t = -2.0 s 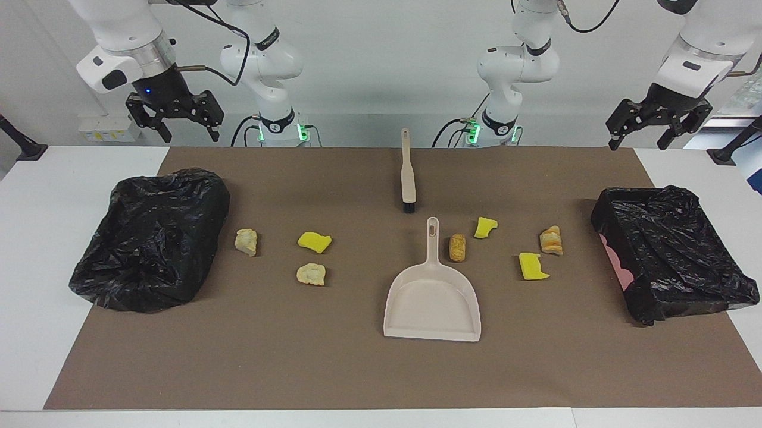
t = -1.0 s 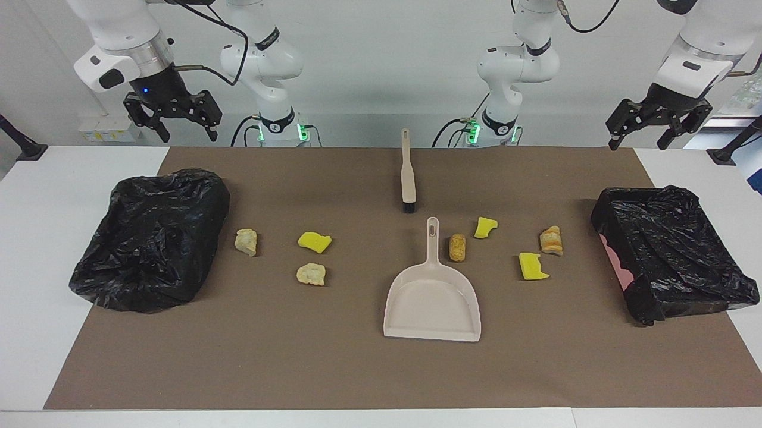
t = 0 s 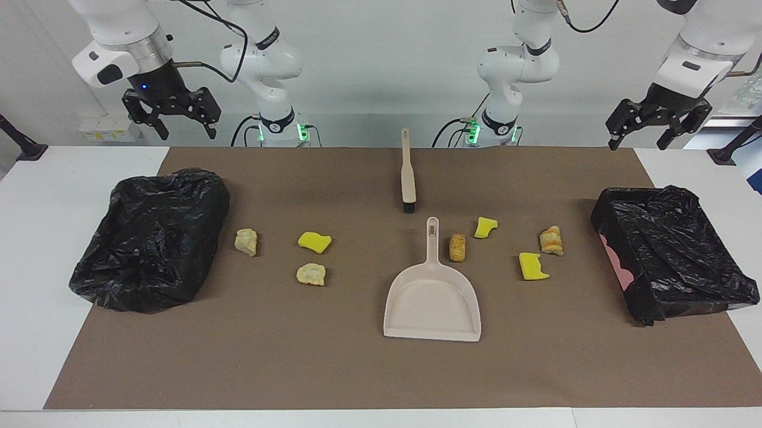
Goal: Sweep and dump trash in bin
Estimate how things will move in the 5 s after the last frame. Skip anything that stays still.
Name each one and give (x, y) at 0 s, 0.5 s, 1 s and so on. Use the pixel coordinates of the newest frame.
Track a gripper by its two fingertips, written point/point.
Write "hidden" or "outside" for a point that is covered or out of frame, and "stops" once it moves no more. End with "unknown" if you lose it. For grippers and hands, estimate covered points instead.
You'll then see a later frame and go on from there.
robot's left gripper: (615, 147)/(660, 146) (610, 146)/(654, 146) (610, 144)/(654, 145) (607, 144)/(651, 145) (559, 141)/(602, 146) (472, 146)/(509, 150) (427, 149)/(459, 153) (400, 151)/(429, 155) (397, 152)/(422, 155) (397, 151)/(418, 154) (405, 152)/(413, 153)
robot's right gripper: (168, 137)/(212, 137) (168, 136)/(212, 135) (171, 135)/(216, 135) (188, 152)/(231, 152) (188, 152)/(232, 152) (212, 152)/(254, 152) (265, 187)/(306, 186) (337, 217)/(374, 217) (394, 235)/(429, 238) (410, 243)/(441, 245) (419, 244)/(438, 245)

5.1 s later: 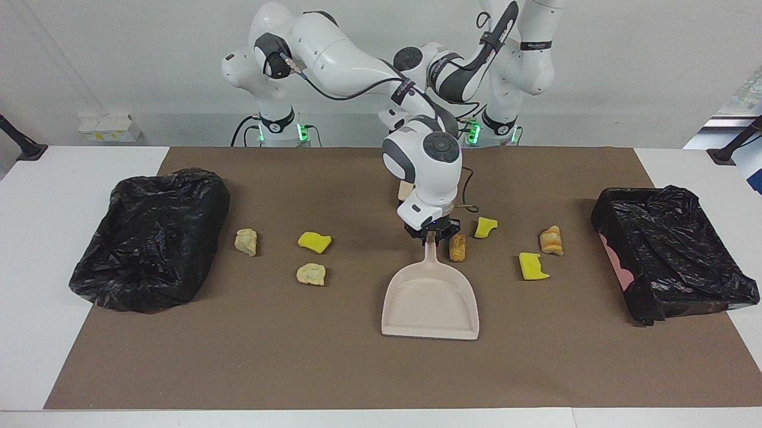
beige dustpan: (430, 296) (412, 309) (400, 313) (413, 295) (415, 258) (402, 234) (406, 229) (410, 233) (411, 236) stops
beige hand brush: (407, 176) (436, 180) (500, 206) (551, 230) (581, 237) (593, 238) (587, 234) (548, 240) (492, 232) (448, 219) (458, 211)
brown bread roll: (457, 247) (457, 247) (457, 247) (457, 247) (457, 247) (457, 247) (457, 247) (457, 247) (429, 245) (404, 245) (405, 247)
small yellow sponge piece: (486, 226) (486, 226) (486, 226) (486, 226) (486, 226) (486, 226) (486, 226) (486, 226) (475, 222) (463, 217) (462, 216)
L-shaped yellow sponge piece: (532, 266) (532, 266) (532, 266) (532, 266) (532, 266) (532, 266) (532, 266) (517, 270) (479, 270) (452, 269) (453, 268)
striped croissant piece: (551, 240) (551, 240) (551, 240) (555, 241) (566, 245) (568, 245) (568, 245) (530, 248) (471, 241) (427, 234) (421, 235)
robot's left gripper: (407, 151)/(415, 151) (429, 155)/(437, 155) (484, 178)/(493, 177) (537, 202)/(546, 200) (565, 207)/(574, 206) (573, 208)/(582, 207) (568, 208)/(577, 206) (538, 212)/(548, 212) (483, 206)/(492, 207) (439, 192)/(447, 193) (443, 176)/(452, 176)
robot's right gripper: (424, 245)/(436, 245) (412, 254)/(423, 255) (386, 256)/(398, 256) (375, 247)/(386, 242) (365, 234)/(370, 224) (344, 235)/(344, 225) (357, 230)/(357, 220) (362, 228)/(363, 218) stops

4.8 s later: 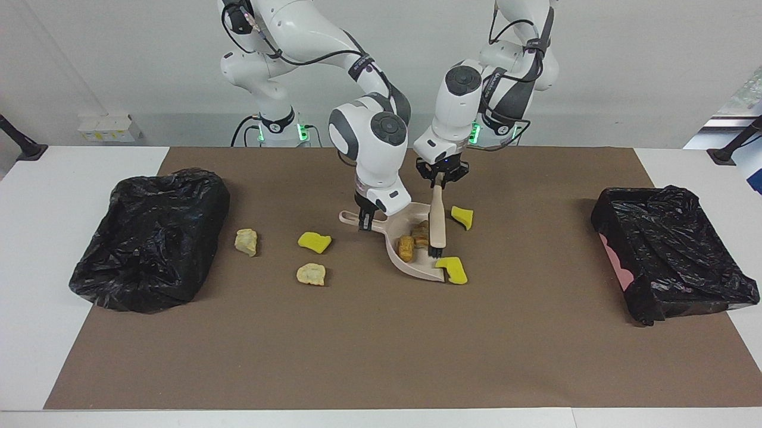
beige dustpan: (411, 239) (410, 239) (409, 238) (408, 235) (408, 236) (408, 236) (408, 238) (408, 240) (404, 242) (401, 248) (385, 253)
beige hand brush: (437, 215) (480, 206) (492, 203) (470, 211) (442, 221) (459, 226) (474, 240) (474, 252) (450, 241) (465, 246) (456, 237)
brown bread roll: (406, 247) (405, 247) (405, 247) (404, 245) (404, 246) (404, 247) (403, 248) (401, 249) (396, 252) (393, 259) (373, 265)
small yellow sponge piece: (462, 216) (462, 216) (462, 217) (450, 217) (417, 215) (418, 215) (419, 217) (421, 219) (418, 222) (415, 227) (400, 229)
L-shaped yellow sponge piece: (452, 269) (454, 266) (454, 266) (452, 267) (447, 269) (449, 268) (450, 267) (445, 264) (427, 251) (423, 255) (406, 260)
striped croissant piece: (421, 235) (421, 235) (420, 234) (417, 231) (410, 230) (410, 230) (411, 232) (410, 233) (402, 233) (399, 239) (381, 242)
robot's left gripper: (432, 187)/(441, 188) (465, 176)/(474, 175) (469, 182)/(476, 178) (449, 193)/(456, 190) (419, 195)/(427, 193) (443, 192)/(452, 191) (474, 208)/(483, 209) (474, 223)/(482, 225) (446, 210)/(454, 212) (457, 217)/(465, 217) (446, 211)/(455, 210)
robot's right gripper: (362, 231)/(363, 222) (361, 232)/(363, 222) (361, 232)/(362, 222) (359, 231)/(360, 222) (360, 232)/(361, 222) (360, 232)/(361, 222) (361, 230)/(362, 221) (361, 228)/(363, 219) (356, 230)/(358, 221) (351, 239)/(354, 229) (330, 246)/(332, 236)

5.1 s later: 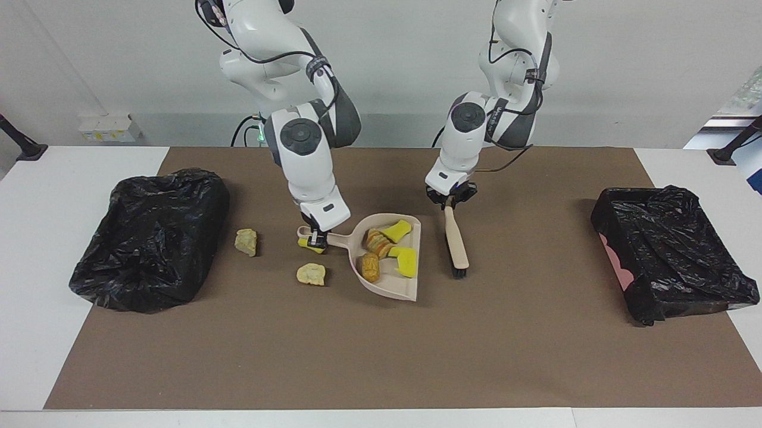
beige dustpan: (382, 253) (332, 257) (289, 248) (204, 223) (133, 206) (113, 197) (103, 180) (115, 174) (176, 197) (238, 224) (298, 251)
beige hand brush: (455, 235) (418, 195) (416, 182) stops
brown bread roll: (370, 266) (319, 273) (275, 266) (186, 240) (116, 219) (125, 224) (129, 223) (121, 224) stops
small yellow sponge piece: (398, 229) (348, 232) (305, 222) (226, 199) (163, 185) (162, 189) (167, 196) (162, 195) hidden (162, 195) (162, 195)
L-shaped yellow sponge piece: (404, 260) (354, 264) (309, 256) (224, 232) (156, 220) (149, 226) (147, 230) (139, 231) stops
striped croissant piece: (379, 243) (330, 247) (287, 239) (205, 213) (138, 196) (138, 196) (154, 209) (150, 210) hidden (150, 210) (150, 210)
robot's left gripper: (442, 208)/(450, 207) (408, 167)/(416, 167) (406, 157)/(414, 157) (401, 158)/(421, 157) (414, 188)/(443, 186) (463, 211)/(497, 211) (561, 184)/(605, 188) (612, 150)/(660, 154) stops
robot's right gripper: (324, 247)/(326, 237) (273, 257)/(276, 246) (224, 251)/(227, 239) (132, 218)/(138, 207) (54, 188)/(62, 178) (26, 169)/(34, 158) (21, 139)/(30, 129) (33, 135)/(43, 126) (113, 162)/(122, 153) (197, 176)/(208, 170) (279, 197)/(291, 195)

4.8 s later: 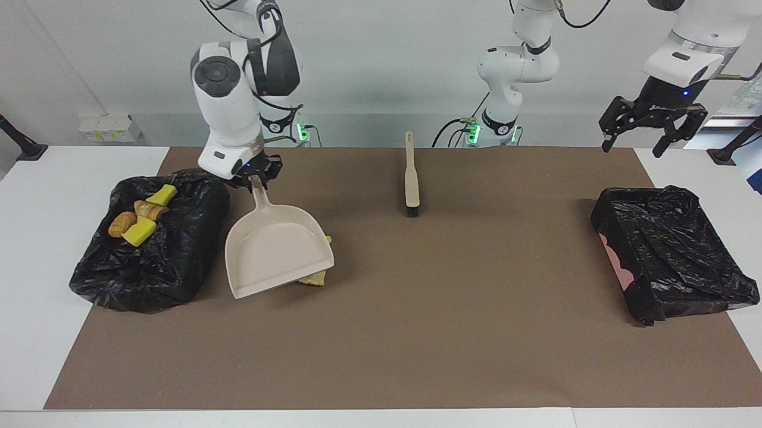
beige dustpan: (275, 245) (346, 265) (386, 290) (399, 295) stops
robot's left gripper: (608, 149)/(656, 154) (608, 149)/(656, 154) (608, 149)/(655, 154) (608, 149)/(655, 153) (608, 149)/(655, 153) (608, 149)/(655, 153) (608, 149)/(655, 153) (608, 149)/(655, 153) (608, 149)/(655, 153) (605, 149)/(652, 153) (573, 156)/(620, 163)
robot's right gripper: (248, 189)/(260, 186) (339, 208)/(351, 208) (390, 234)/(401, 234) (397, 242)/(410, 243) (383, 233)/(417, 236) (368, 212)/(404, 212) (353, 219)/(390, 217) (349, 218)/(386, 216) (348, 215)/(385, 212) (375, 171)/(409, 168) (392, 145)/(422, 142)

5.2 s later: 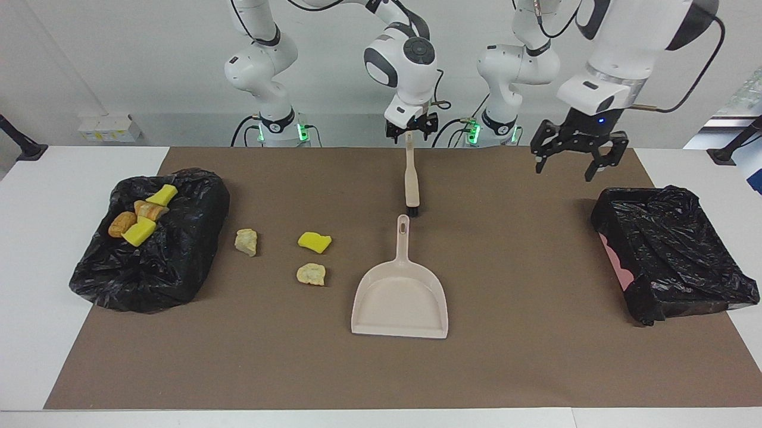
beige dustpan: (400, 295) (400, 295) (400, 295) (400, 295) (400, 295) (401, 296) (409, 295) (425, 287) (433, 281) (432, 271) (421, 260)
beige hand brush: (411, 178) (411, 178) hidden hidden (359, 186) (297, 210) (246, 220) (250, 222) (265, 225) (258, 225) (268, 233)
pale bread chunk: (245, 241) (245, 241) (245, 241) (245, 241) (245, 241) (245, 241) (244, 241) (249, 241) (266, 243) (286, 246) (290, 247)
robot's left gripper: (537, 173)/(583, 180) (468, 202)/(509, 209) (395, 223)/(431, 229) (393, 238)/(427, 242) (390, 246)/(423, 250) (398, 251)/(413, 252) (409, 253)/(420, 255) (441, 238)/(453, 242) (464, 242)/(474, 249) (474, 242)/(480, 251) (457, 235)/(462, 244)
robot's right gripper: (397, 142)/(425, 139) (403, 151)/(422, 149) (402, 159)/(416, 158) (401, 160)/(408, 160) (362, 158)/(370, 159) (305, 180)/(313, 182) (248, 187)/(257, 189) (248, 194)/(257, 196) (280, 196)/(289, 196) (263, 189)/(272, 190) (261, 205)/(269, 205)

